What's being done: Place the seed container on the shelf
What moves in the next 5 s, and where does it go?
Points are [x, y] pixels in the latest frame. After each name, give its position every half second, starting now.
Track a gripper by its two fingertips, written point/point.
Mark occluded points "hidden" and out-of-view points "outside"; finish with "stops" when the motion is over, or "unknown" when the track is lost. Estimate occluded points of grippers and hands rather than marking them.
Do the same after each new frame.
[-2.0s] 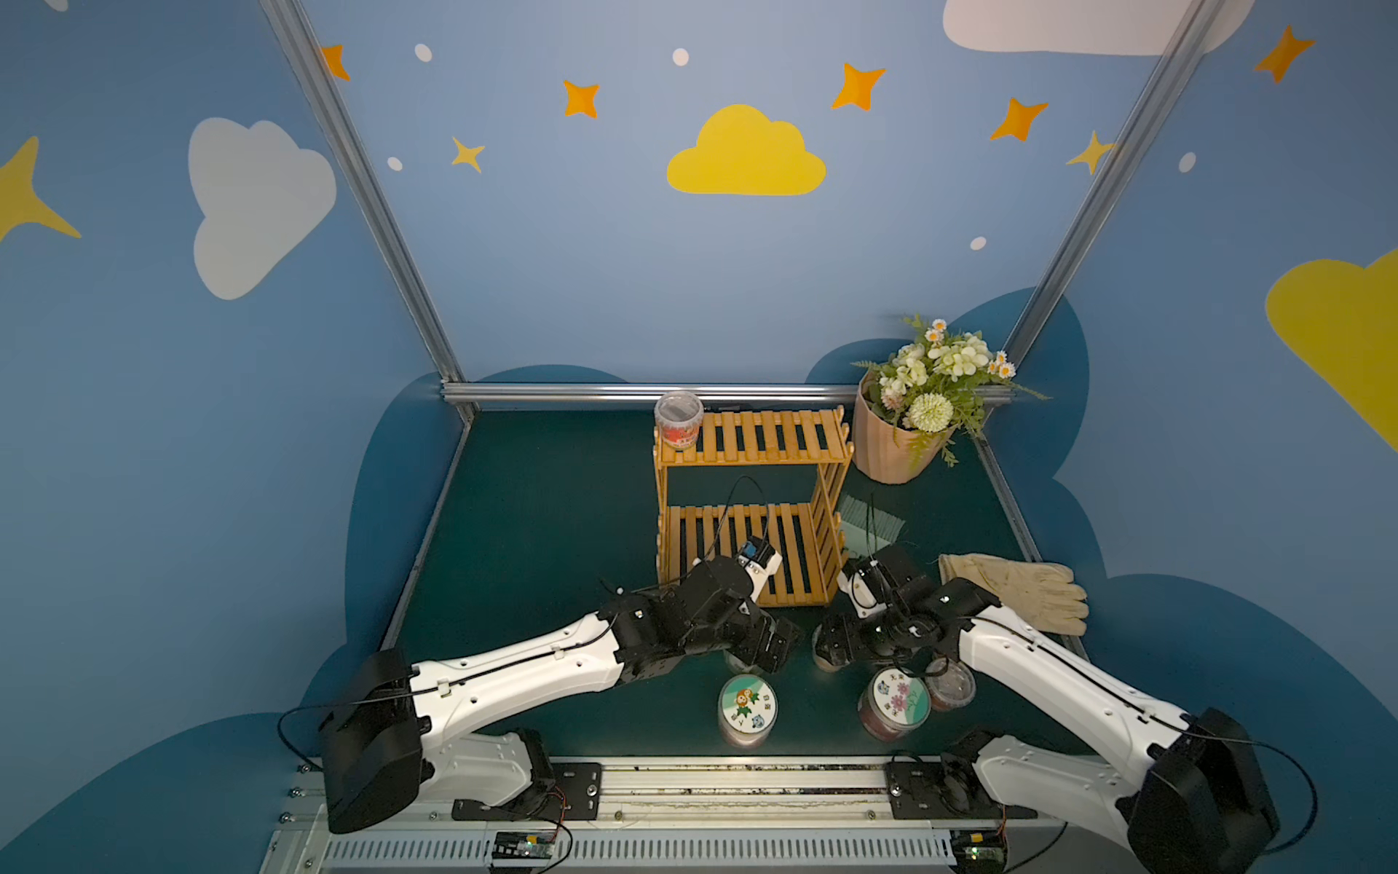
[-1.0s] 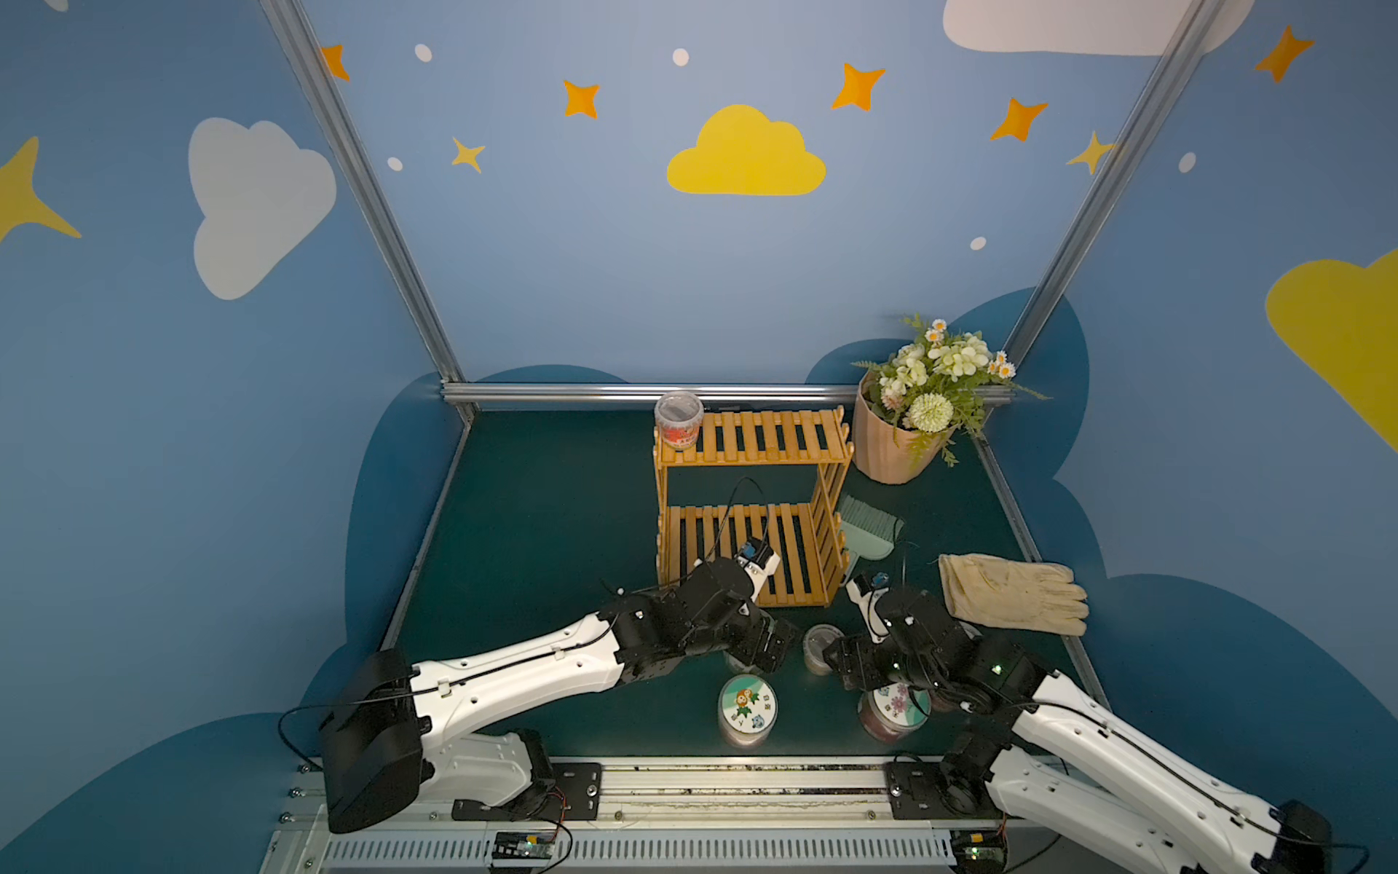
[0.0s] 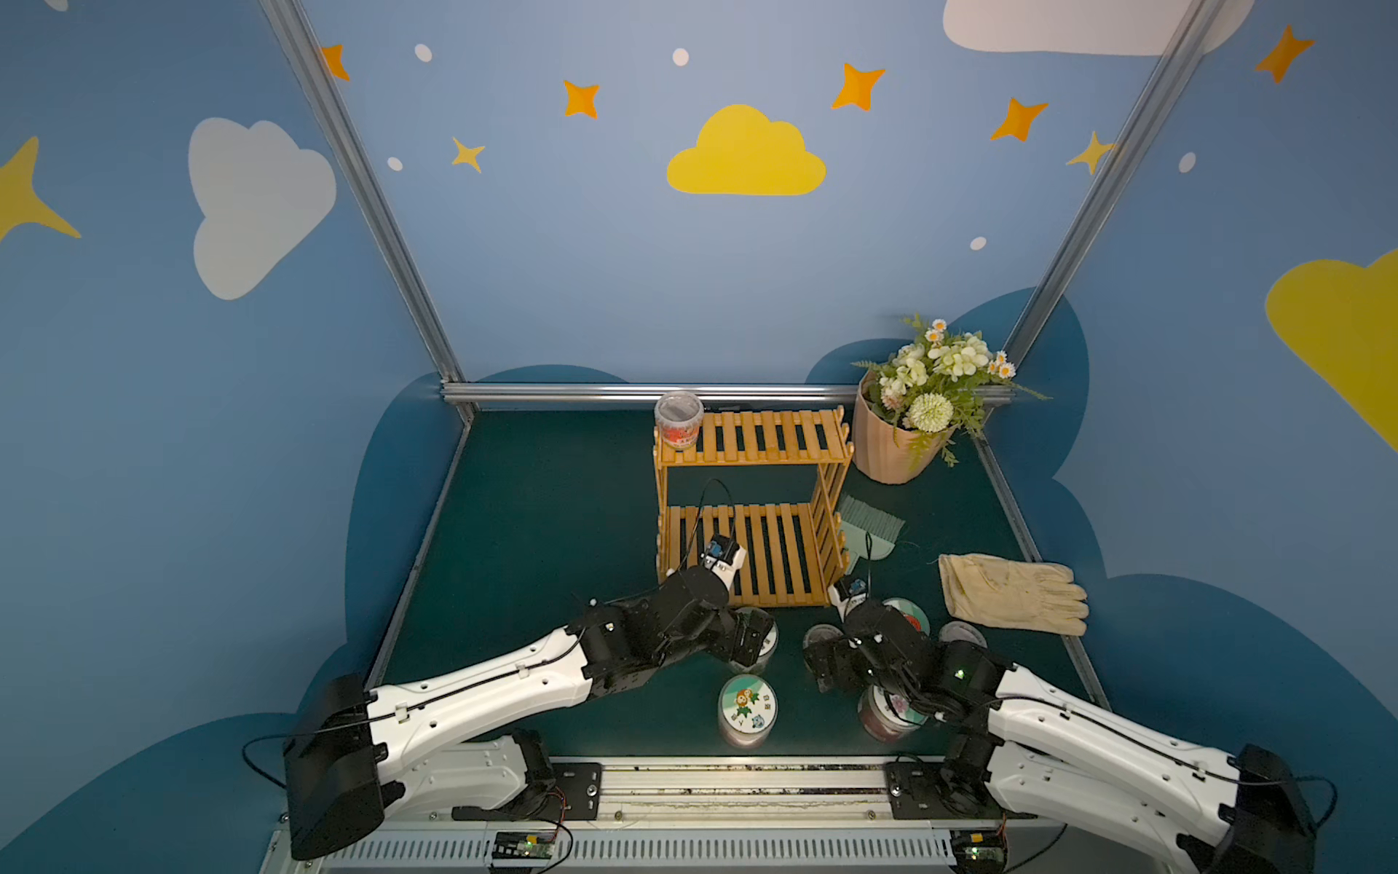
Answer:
clear cup with yellow seeds: [824, 649] [824, 649] [824, 648] [826, 647] [839, 622] [839, 550] [812, 489] [787, 457] [770, 430] [760, 422] [752, 424]
left gripper: [769, 625]/[751, 662] [771, 625]/[753, 664] [773, 629]/[756, 666] [775, 633]/[758, 668] [774, 630]/[756, 665] [760, 599]/[743, 640] [743, 564]/[725, 610] [736, 547]/[719, 593] [734, 522]/[716, 570] [732, 513]/[714, 559] [732, 510]/[712, 554]
right gripper: [808, 662]/[830, 640] [808, 662]/[830, 640] [810, 661]/[832, 639] [812, 660]/[834, 638] [828, 639]/[857, 619] [821, 564]/[855, 544] [795, 500]/[830, 483] [772, 466]/[805, 450] [753, 436]/[785, 423] [742, 426]/[773, 413] [735, 428]/[766, 413]

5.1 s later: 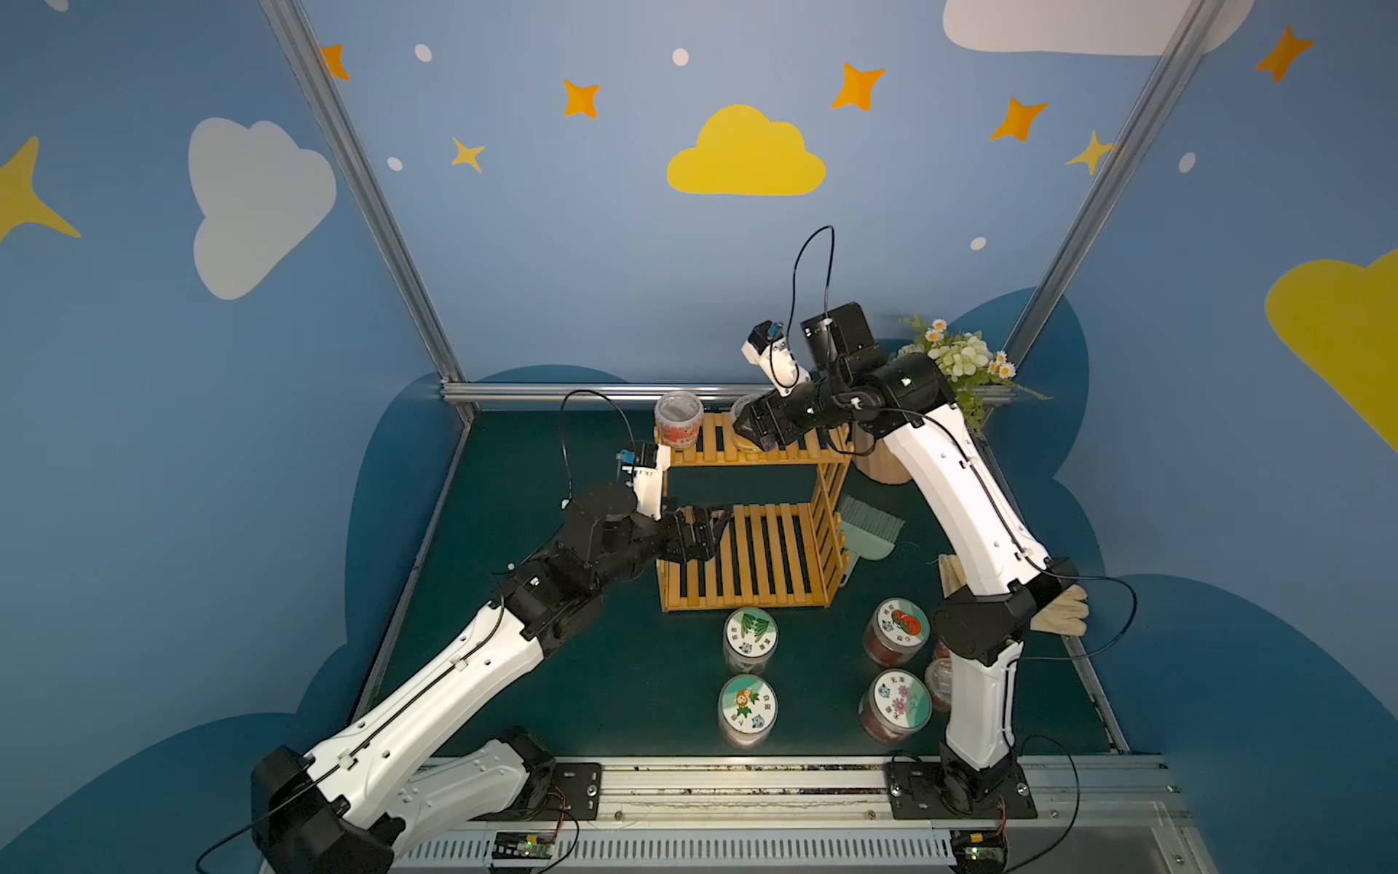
left gripper: [732, 509]/[712, 553] [723, 506]/[709, 549] [706, 491]/[694, 533] [701, 489]/[690, 533] [701, 489]/[690, 533] [701, 489]/[690, 533] [701, 489]/[690, 533] [701, 489]/[690, 533] [701, 489]/[690, 533] [701, 494]/[690, 535] [699, 503]/[686, 546]

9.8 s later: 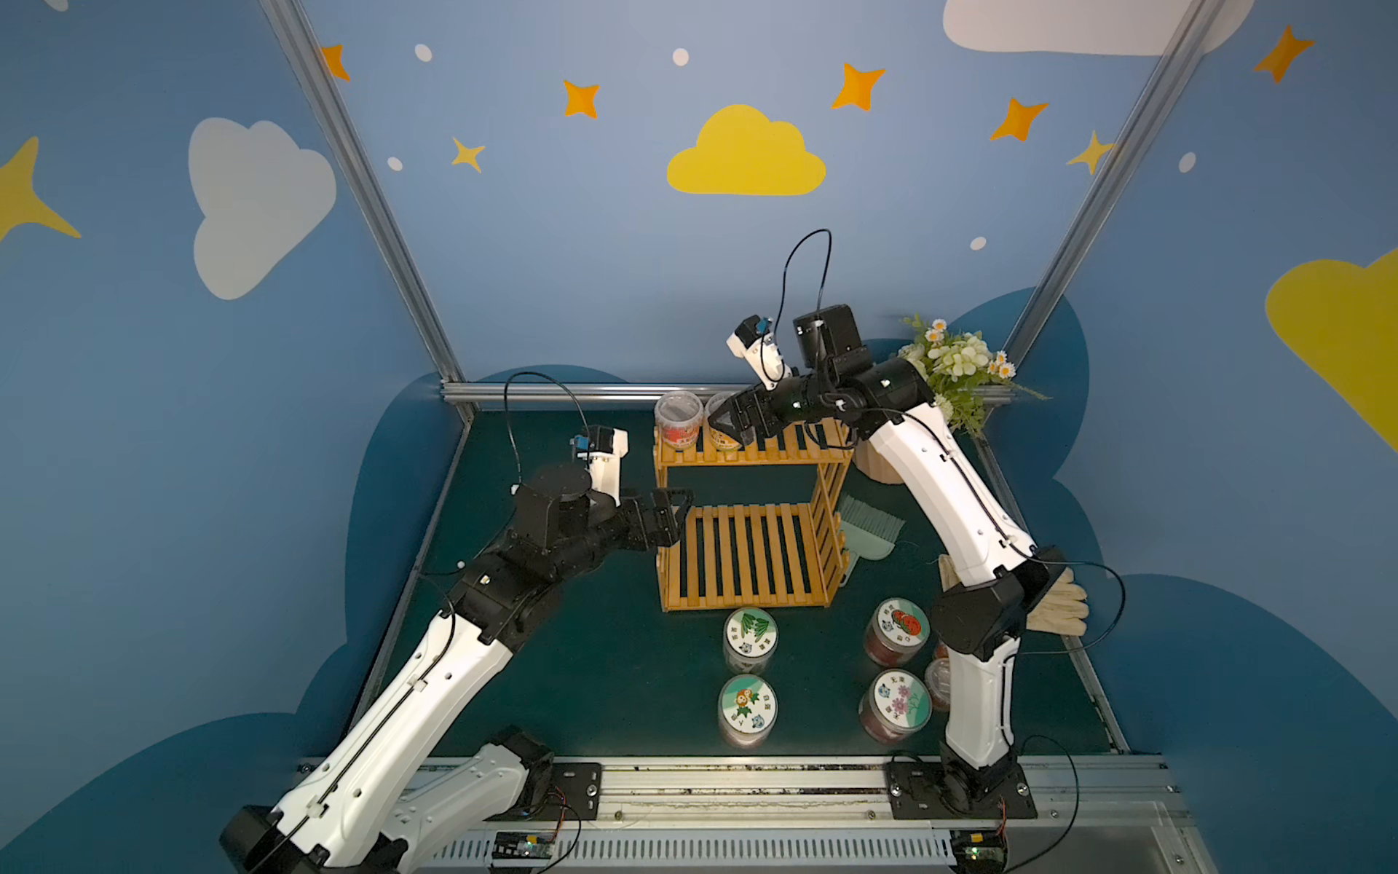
left gripper: [690, 494]/[679, 538] [690, 494]/[679, 538] [689, 494]/[678, 538] [688, 494]/[677, 538] [688, 496]/[677, 539] [685, 494]/[675, 538] [698, 514]/[679, 558] [753, 549]/[725, 589] [831, 590]/[798, 623] [895, 624]/[858, 651] [901, 628]/[868, 651]
right gripper: [708, 424]/[741, 409] [708, 425]/[741, 409] [709, 427]/[741, 410] [710, 428]/[741, 411] [708, 428]/[741, 411] [706, 430]/[739, 413] [746, 445]/[778, 430] [816, 489]/[844, 474] [898, 550]/[921, 532] [964, 605]/[979, 582] [965, 634]/[962, 599]

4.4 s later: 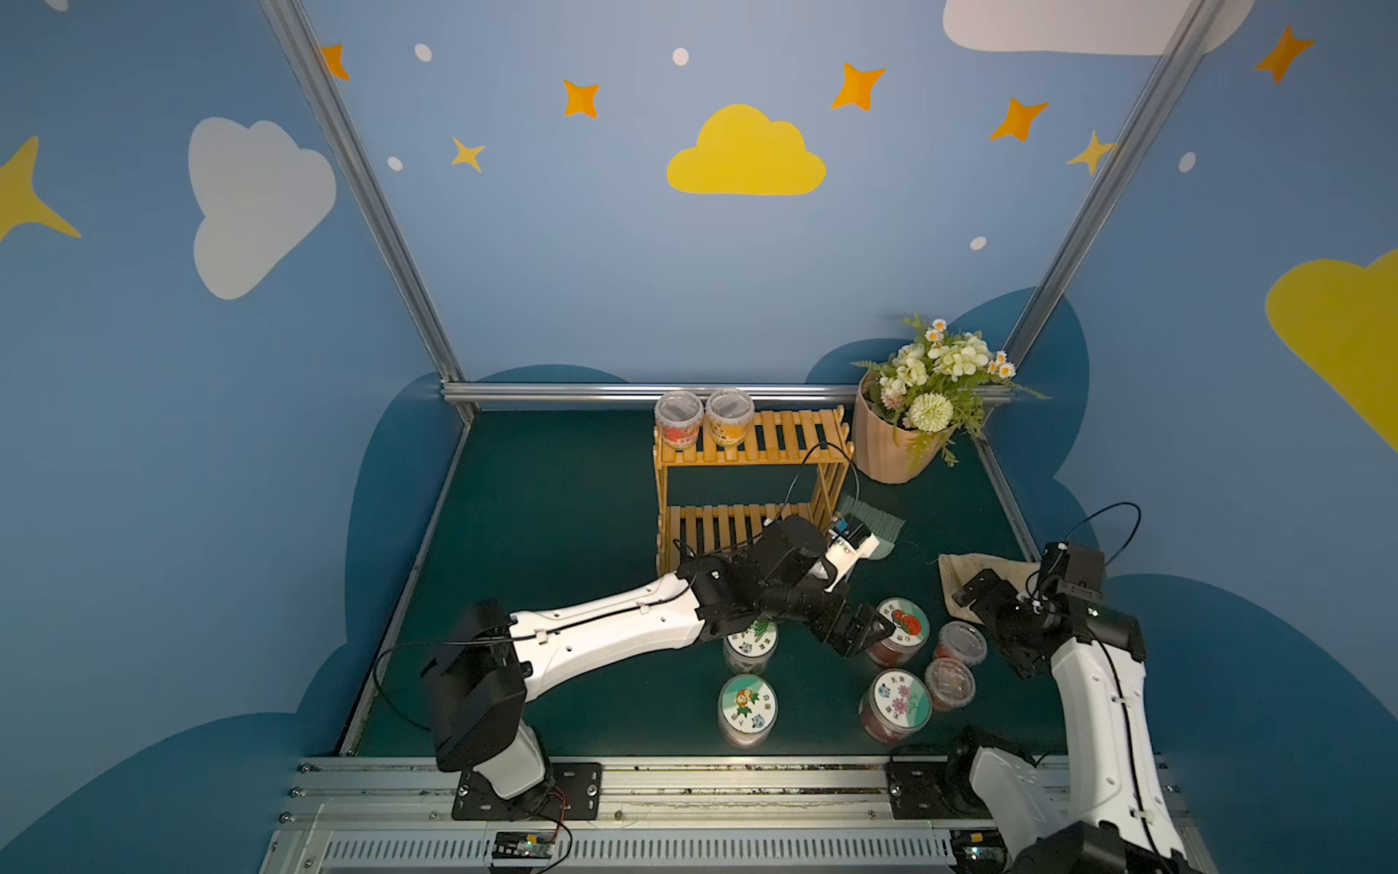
clear cup with red seeds: [959, 647] [959, 646] [959, 645] [954, 638] [950, 632] [948, 629] [957, 620] [965, 577] [940, 532] [894, 495] [834, 446]
left gripper: [893, 623]/[856, 651] [900, 627]/[866, 651] [906, 631]/[876, 651] [902, 629]/[871, 647] [897, 626]/[867, 644] [896, 625]/[865, 642] [894, 625]/[864, 642] [891, 616]/[858, 636] [860, 589]/[826, 618] [817, 558]/[785, 598] [795, 538]/[769, 583]
right gripper: [963, 599]/[983, 579] [964, 628]/[965, 595] [965, 658]/[948, 612] [965, 653]/[943, 607] [964, 649]/[939, 603] [963, 647]/[937, 603] [967, 636]/[949, 595] [957, 586]/[963, 555] [926, 538]/[943, 513] [882, 504]/[897, 478] [815, 459]/[830, 433]

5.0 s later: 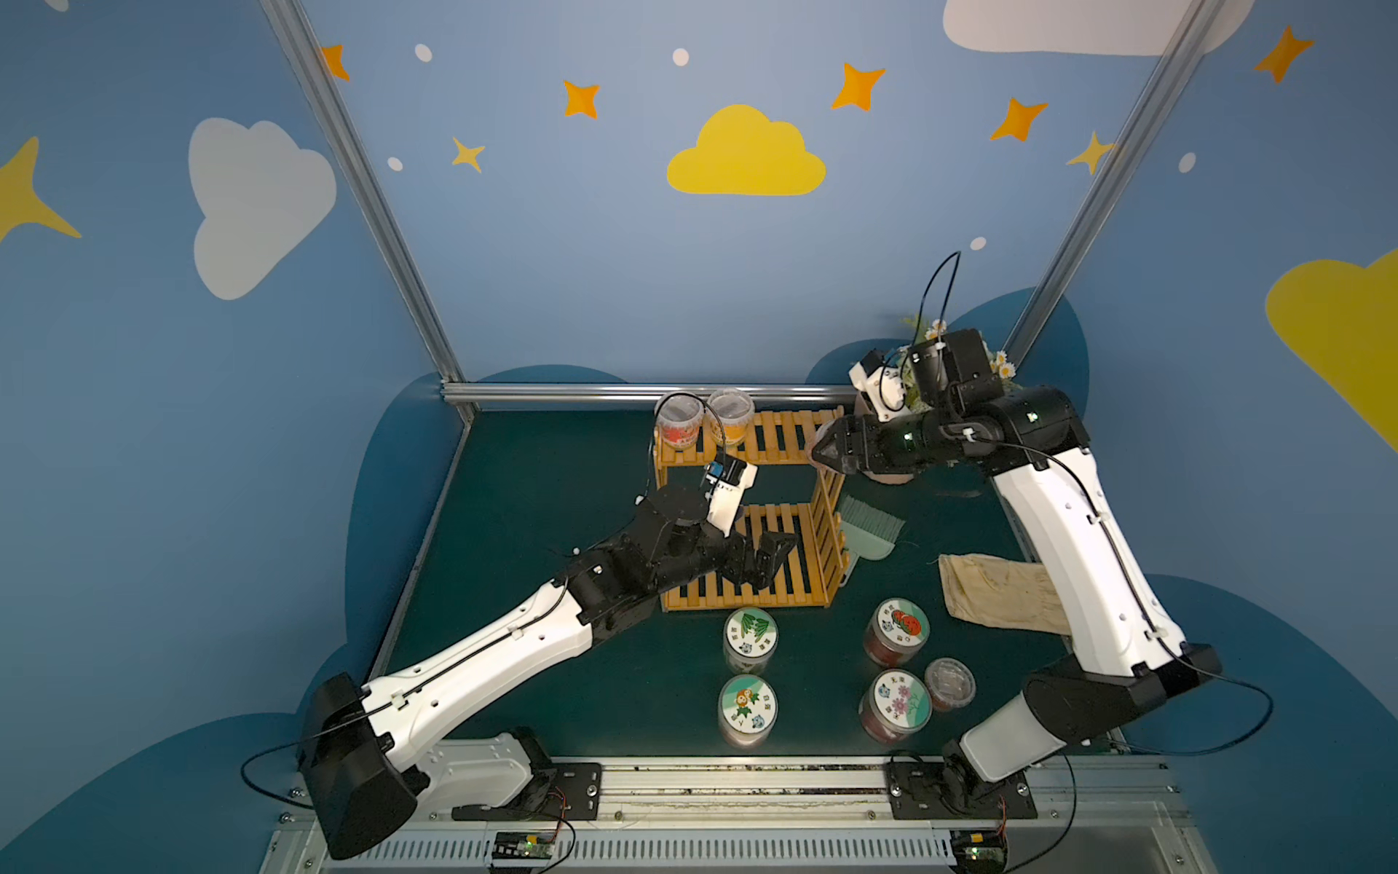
clear cup with red seeds: [834, 446] [820, 435] [805, 424] [788, 420] stops
left gripper: [795, 538]/[769, 583] [781, 527]/[757, 572] [768, 516]/[745, 562] [760, 509]/[738, 555] [749, 499]/[729, 547] [735, 494]/[719, 542] stops
right gripper: [815, 459]/[830, 433] [800, 448]/[816, 422] [786, 437]/[801, 411] [779, 430]/[796, 405] [785, 422]/[801, 402] [781, 416]/[798, 400] [769, 422]/[792, 406] stops

